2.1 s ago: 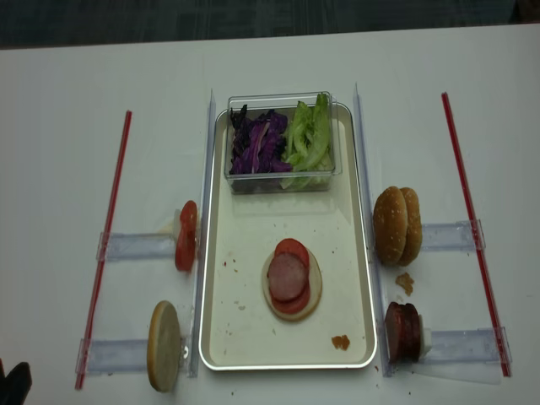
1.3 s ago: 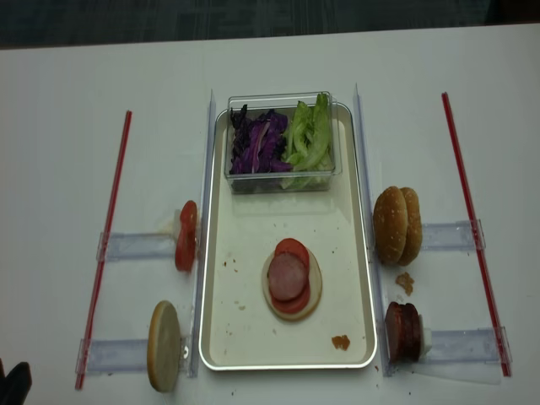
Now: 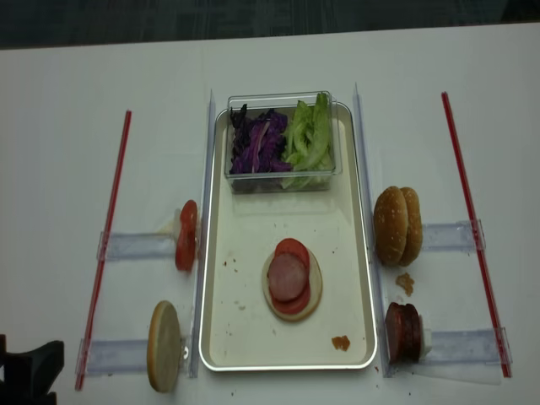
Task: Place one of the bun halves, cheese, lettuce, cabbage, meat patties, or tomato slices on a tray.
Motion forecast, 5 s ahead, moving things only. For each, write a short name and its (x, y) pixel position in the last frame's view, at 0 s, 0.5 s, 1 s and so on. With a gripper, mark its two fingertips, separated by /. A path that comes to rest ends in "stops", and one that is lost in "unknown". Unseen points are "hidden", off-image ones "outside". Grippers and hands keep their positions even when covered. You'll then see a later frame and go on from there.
black robot gripper: (61, 343)/(3, 336) (75, 261)/(41, 240) (97, 190)/(60, 182) (124, 128)/(81, 128) (152, 113)/(110, 112) (181, 110)/(140, 106) (210, 107)/(170, 100) (258, 112)/(222, 106) (265, 132)/(234, 127) (266, 149)/(239, 144) (262, 153)/(245, 150)

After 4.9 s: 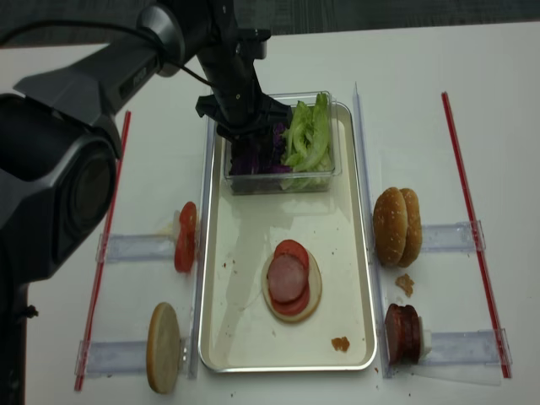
purple cabbage leaves: (263, 146) (263, 143) (262, 139) (260, 125) (257, 105) (260, 91) (265, 96) (269, 156) (275, 203) (283, 231) (291, 260)
black robot gripper: (262, 155)/(244, 152) (262, 145)/(248, 143) (262, 136)/(253, 134) (263, 117)/(256, 116) (266, 96)/(258, 95) (267, 82)/(260, 80) (275, 88)/(267, 87) (278, 152)/(270, 150) (284, 200)/(276, 198) (292, 228)/(284, 226) (300, 256)/(293, 254)

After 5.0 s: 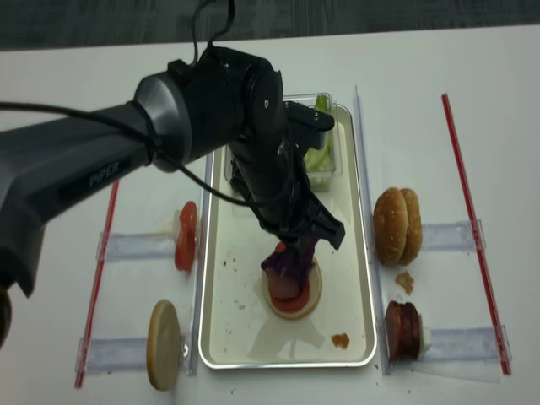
purple cabbage leaves: (291, 260) (293, 272) (294, 275) (293, 274) (293, 272) stops
black robot gripper: (300, 256)/(293, 254) (300, 267)/(293, 265) (300, 271)/(292, 268) (304, 274)/(281, 267) (303, 274)/(268, 263) (302, 262)/(267, 245) (298, 239)/(263, 219) (278, 197)/(241, 180) (223, 142)/(182, 134) (161, 117)/(122, 114) (127, 110)/(87, 111)

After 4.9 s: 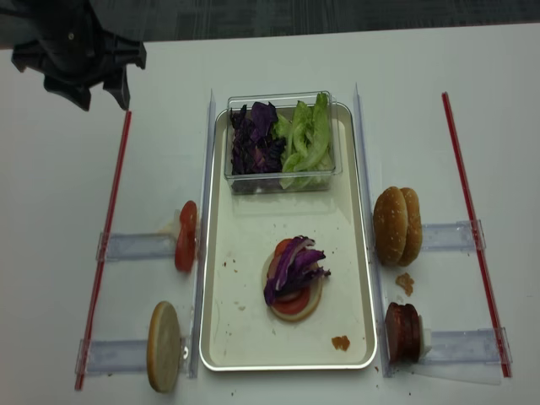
black robot gripper: (127, 110)/(87, 111) (127, 111)/(86, 113) (118, 128)/(76, 130) (97, 180)/(56, 182) (63, 236)/(29, 235) (30, 262)/(0, 257) outside outside (21, 383)/(0, 381) (32, 371)/(0, 369) (39, 364)/(0, 361)

